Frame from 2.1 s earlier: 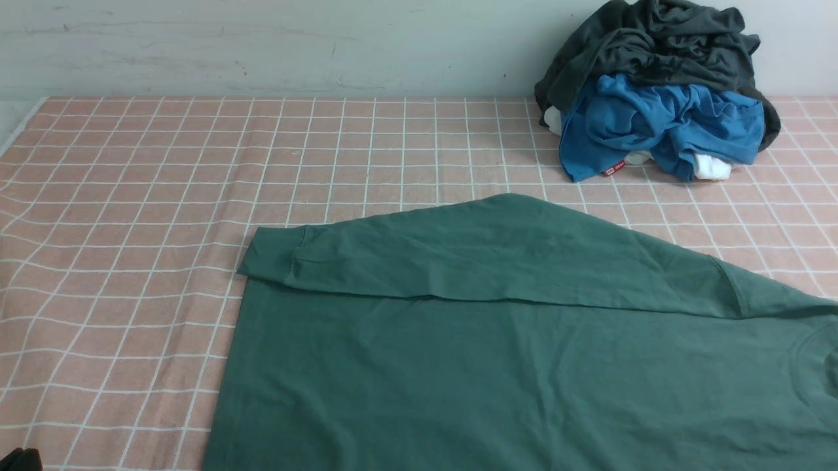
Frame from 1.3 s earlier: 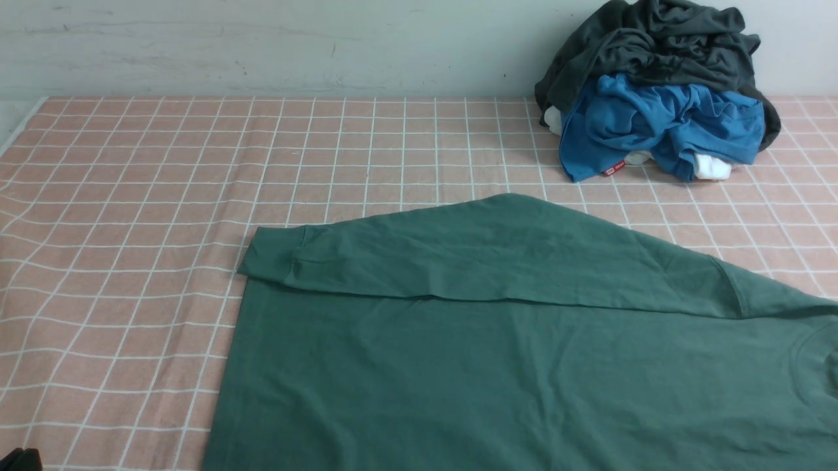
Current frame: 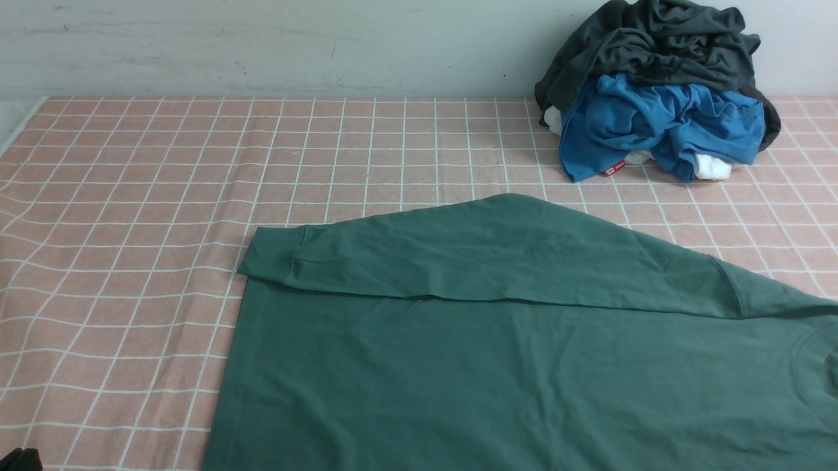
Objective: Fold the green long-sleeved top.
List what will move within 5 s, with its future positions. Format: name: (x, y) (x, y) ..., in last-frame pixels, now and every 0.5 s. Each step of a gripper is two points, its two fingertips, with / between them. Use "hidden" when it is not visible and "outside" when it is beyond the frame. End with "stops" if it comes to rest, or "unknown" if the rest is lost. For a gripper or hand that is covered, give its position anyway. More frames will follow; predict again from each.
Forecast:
robot's left gripper: (37, 466)/(37, 466) (107, 462)/(107, 462) (115, 447)/(115, 447) outside outside outside (271, 442)/(271, 442) (293, 309)/(293, 310) (296, 288)/(317, 311) (220, 229)/(257, 241) (253, 257)/(270, 261)
robot's right gripper: outside outside outside outside outside (808, 442)/(808, 442) (806, 437)/(806, 437) (810, 422)/(810, 422) (818, 402)/(818, 402) (767, 391)/(767, 391) (739, 333)/(739, 333)

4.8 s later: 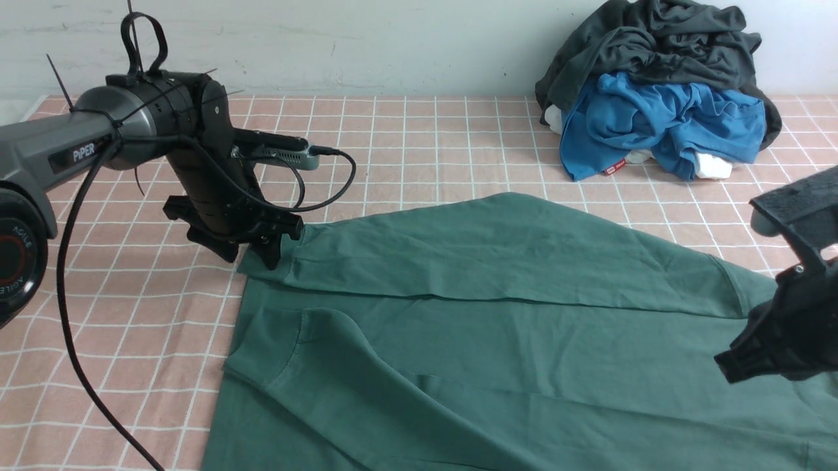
robot's left gripper: (240, 255)/(273, 262) (259, 235)/(261, 236) (278, 238)/(281, 238) (230, 341)/(233, 341) outside outside outside outside outside outside outside
robot's right gripper: (746, 353)/(746, 353) (740, 335)/(740, 335) (737, 328)/(737, 328) (729, 322)/(729, 322) (727, 373)/(727, 373) (720, 464)/(720, 464) (741, 463)/(741, 463) (746, 458)/(746, 458) (746, 458)/(746, 458) (748, 457)/(748, 457) (751, 453)/(751, 453)

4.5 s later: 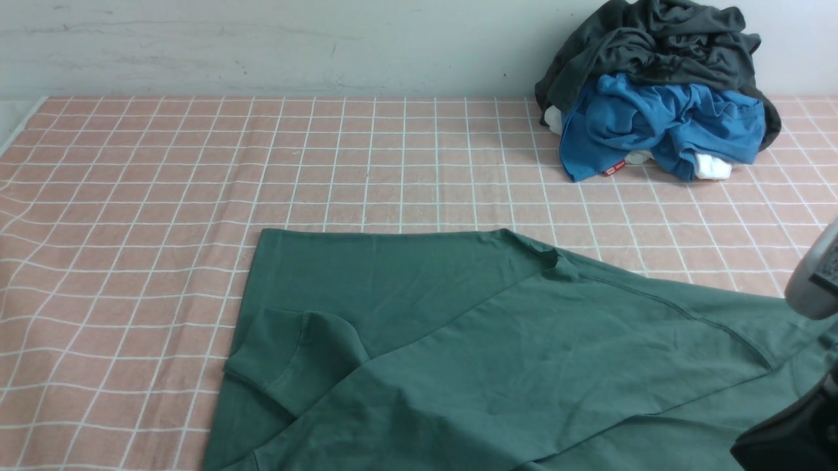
green long-sleeved top: (505, 362) (504, 362) (503, 362) (501, 362) (501, 362) (501, 362) (501, 362) (490, 349) (491, 329) (505, 310) (508, 306)
robot's left gripper: outside outside outside outside outside outside outside (257, 411)/(258, 413) (302, 208)/(303, 210) (297, 196)/(304, 206) (278, 192)/(305, 210)
robot's right gripper: (748, 457)/(748, 457) (751, 453)/(751, 453) (751, 453)/(751, 453) outside outside outside outside (724, 361)/(725, 357) (684, 263)/(685, 261) (643, 235)/(649, 226) (574, 260)/(591, 247)

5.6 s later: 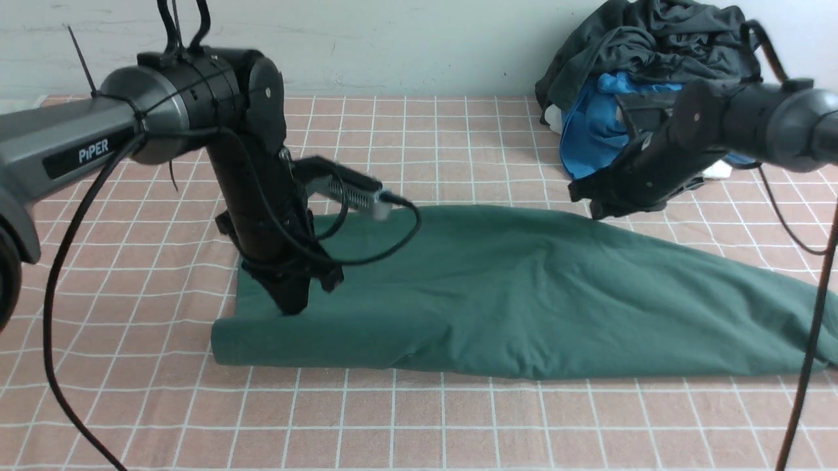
green long-sleeved top: (505, 298) (500, 305) (500, 305) (500, 305) (504, 303) (515, 293) (484, 305) (475, 307) stops
robot's left gripper: (294, 304)/(294, 304) (226, 395)/(226, 395) (230, 393)/(230, 393) (230, 393)/(230, 393) (230, 368)/(230, 368) (190, 238)/(190, 238) (140, 190)/(140, 190) (142, 208)/(142, 208) (145, 206)/(145, 206) (72, 270)/(72, 270) outside
robot's right gripper: (594, 215)/(611, 214) (679, 201)/(700, 195) outside (821, 341)/outside outside (710, 86)/(714, 85) (353, 274)/(357, 272) (366, 247)/(396, 229) (411, 349)/(440, 326) (477, 202)/(506, 181) (742, 187)/(766, 167)

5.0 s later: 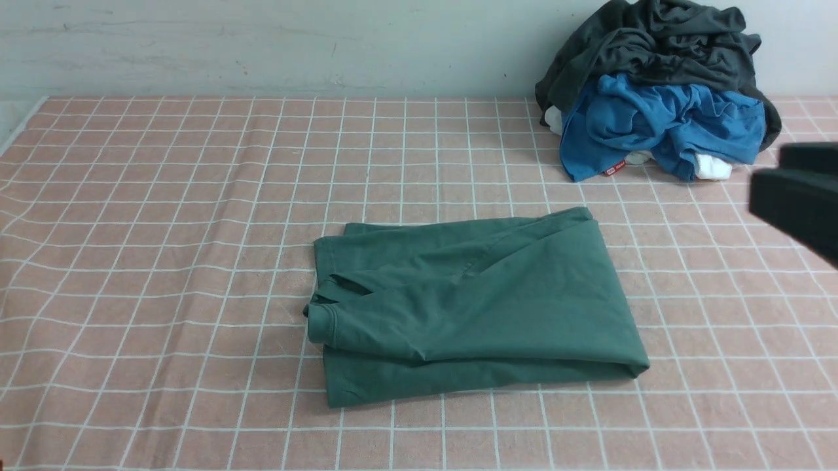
robot's left gripper: outside outside outside outside outside outside outside outside (20, 464)/(20, 464) stops
robot's right gripper: (742, 187)/(766, 167) outside outside outside outside stops

